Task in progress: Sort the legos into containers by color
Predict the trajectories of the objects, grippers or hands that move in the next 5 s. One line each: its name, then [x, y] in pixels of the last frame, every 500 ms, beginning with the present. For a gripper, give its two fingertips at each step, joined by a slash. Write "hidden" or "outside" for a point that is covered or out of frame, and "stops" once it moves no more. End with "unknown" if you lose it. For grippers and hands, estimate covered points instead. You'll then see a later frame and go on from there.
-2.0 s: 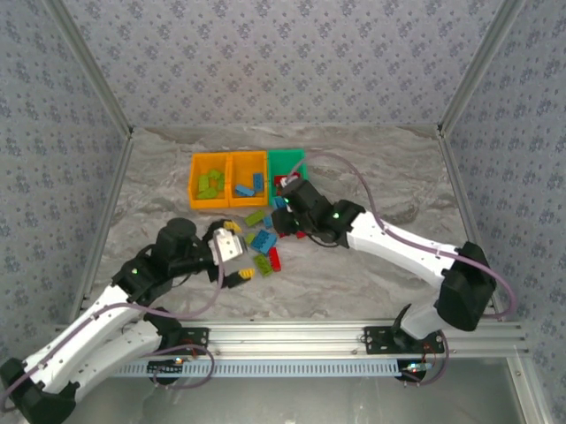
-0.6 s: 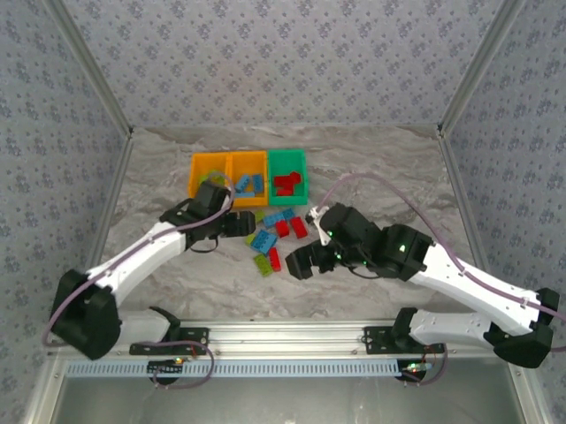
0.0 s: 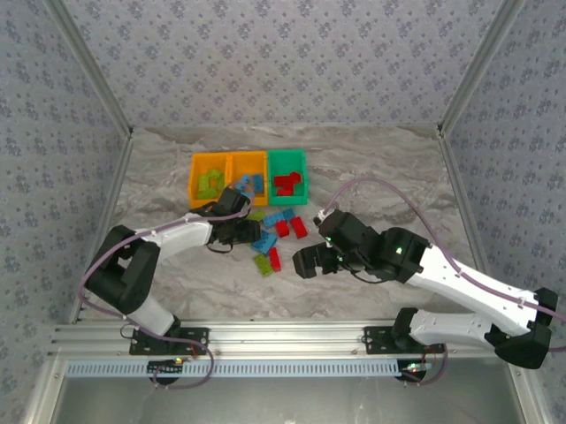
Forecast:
red lego brick: [299, 227] [299, 227] [299, 227] [299, 227] [299, 227] hidden hidden [301, 180] [294, 176] [285, 171] [280, 168]
robot's left gripper: [239, 236]/[255, 234] [239, 239]/[246, 239] [212, 206]/[219, 205] [199, 165]/[209, 162] [221, 179]/[233, 180] [232, 239]/[245, 262] [234, 237]/[249, 270] [236, 236]/[249, 271] [235, 235]/[249, 270] [222, 226]/[248, 240] [241, 262]/[261, 253]
robot's right gripper: [299, 261]/[332, 251] [296, 261]/[328, 251] [288, 253]/[320, 244] [303, 252]/[334, 247] [305, 244]/[339, 241] [297, 235]/[319, 230] [300, 233]/[308, 231] [305, 208]/[314, 206] [287, 169]/[299, 169] [304, 178]/[324, 176] [323, 247]/[351, 243]

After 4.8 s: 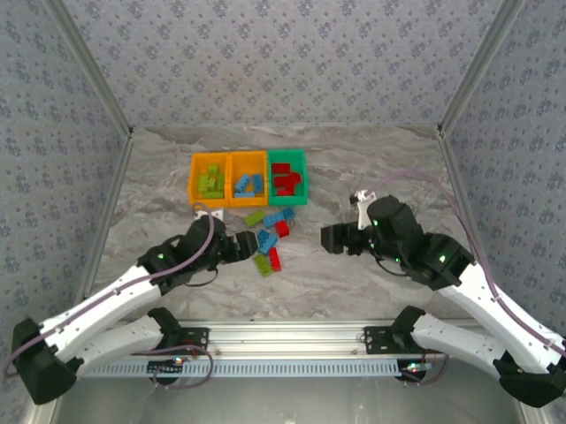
green lego brick: [263, 265] hidden hidden hidden [211, 183] stops
red lego brick: [274, 259] [276, 258] [277, 258] [277, 258] [277, 258] hidden hidden hidden hidden hidden [287, 179]
robot's left gripper: [230, 246]/[253, 240] [247, 271]/[266, 263] [254, 269]/[267, 263] [245, 252]/[250, 250] [201, 184]/[205, 181] [201, 175]/[213, 166] [213, 202]/[234, 217] [228, 240]/[242, 272] [225, 238]/[241, 268] [219, 230]/[240, 257] [210, 228]/[236, 246]
robot's right gripper: [322, 231]/[346, 227] [322, 246]/[352, 243] [323, 247]/[353, 244] [293, 265]/[320, 256] [286, 257]/[313, 247] [302, 259]/[331, 252] [284, 268]/[314, 260] [274, 264]/[293, 259] [277, 260]/[283, 258] [285, 184]/[292, 183] [277, 175]/[292, 174]

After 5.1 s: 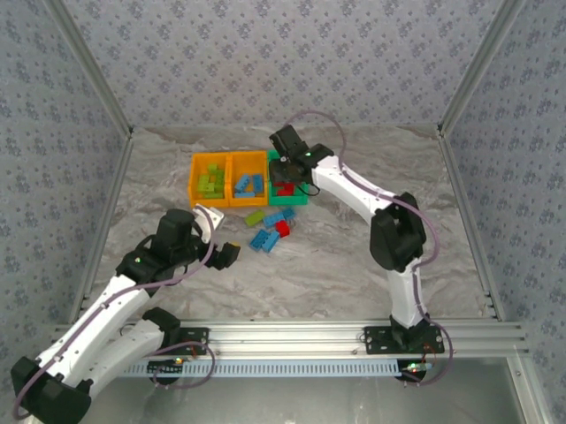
blue lego brick: [271, 241] [271, 241] hidden hidden hidden hidden hidden [255, 174] stops
robot's left gripper: [208, 228]/[235, 245] [230, 225]/[253, 230] [261, 243]/[281, 250] [270, 242]/[285, 248] [277, 245]/[287, 249] [266, 202]/[276, 205] [238, 164]/[254, 164] [244, 187]/[262, 201] [236, 243]/[248, 279] [238, 244]/[248, 280] [233, 237]/[246, 273]
robot's right gripper: [276, 173]/[292, 172] [300, 225]/[330, 216] [328, 251]/[360, 247] [331, 249]/[364, 245] [322, 256]/[354, 251] [320, 256]/[351, 251] [324, 255]/[356, 252] [298, 248]/[331, 245] [274, 230]/[299, 231] [283, 231]/[295, 231] [284, 175]/[296, 176]

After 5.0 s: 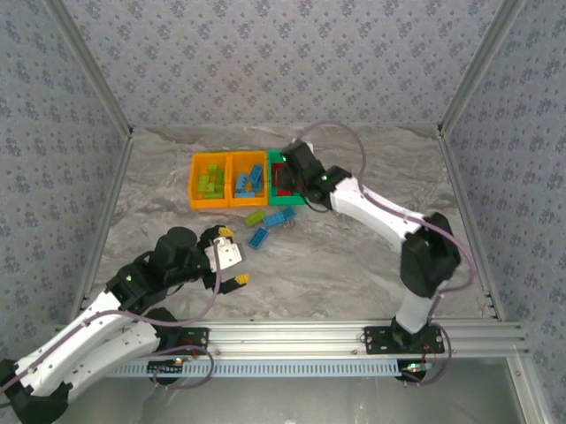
blue lego brick: [258, 238] [258, 238] [258, 238] hidden hidden [254, 176] [253, 179] stops
robot's left gripper: [234, 237]/[247, 273] [226, 229]/[244, 262] [228, 226]/[249, 251] [244, 233]/[267, 243] [255, 239]/[264, 243] [249, 200]/[258, 203] [239, 167]/[255, 169] [248, 182]/[270, 199] [241, 243]/[248, 280] stops
robot's right gripper: [284, 176]/[297, 177] [271, 161]/[289, 162] [288, 193]/[318, 188] [314, 260]/[346, 253] [314, 259]/[346, 253] [309, 258]/[340, 252] [314, 254]/[345, 250] [300, 245]/[332, 241] [292, 223]/[318, 221] [283, 210]/[300, 211] [290, 217]/[302, 218]

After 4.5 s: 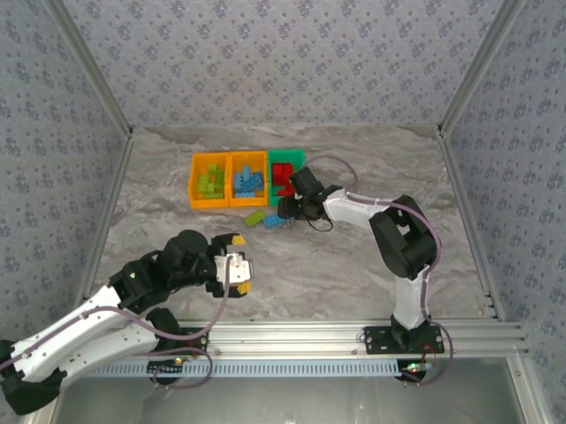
robot's left gripper: [244, 245]/[249, 280] [245, 244]/[250, 279] [245, 243]/[250, 278] [245, 243]/[250, 279] [235, 226]/[249, 262] [208, 202]/[235, 228] [214, 203]/[241, 225] [259, 212]/[281, 224] [265, 215]/[282, 224] [272, 217]/[284, 226] [270, 228]/[283, 241]
robot's right gripper: [283, 211]/[300, 212] [291, 217]/[303, 218] [294, 217]/[312, 216] [301, 221]/[311, 219] [278, 181]/[289, 179] [246, 160]/[262, 157] [269, 185]/[297, 175] [325, 260]/[354, 251] [331, 264]/[361, 260] stops

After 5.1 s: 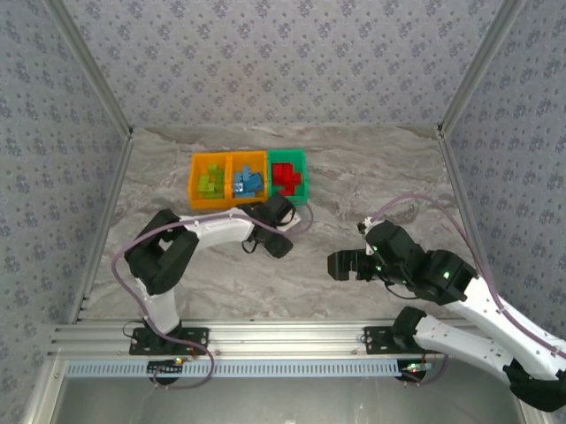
green lego brick: hidden hidden [256, 235] [256, 236] [256, 236] [256, 236] hidden hidden hidden hidden [209, 177]
robot's left gripper: [269, 232]/[283, 247] [272, 213]/[290, 227] [271, 228]/[284, 234] [275, 221]/[283, 224] [244, 164]/[252, 165] [242, 180]/[259, 183] [233, 235]/[264, 237] [244, 236]/[268, 237] [242, 229]/[260, 229] [199, 165]/[217, 159] [195, 167]/[221, 160]
robot's right gripper: [331, 262]/[362, 259] [330, 262]/[361, 260] [330, 262]/[362, 261] [327, 261]/[358, 258] [330, 259]/[361, 257] [332, 261]/[363, 259] [320, 260]/[353, 257] [322, 260]/[354, 258] [305, 263]/[336, 258] [308, 261]/[339, 257] [316, 261]/[347, 258]

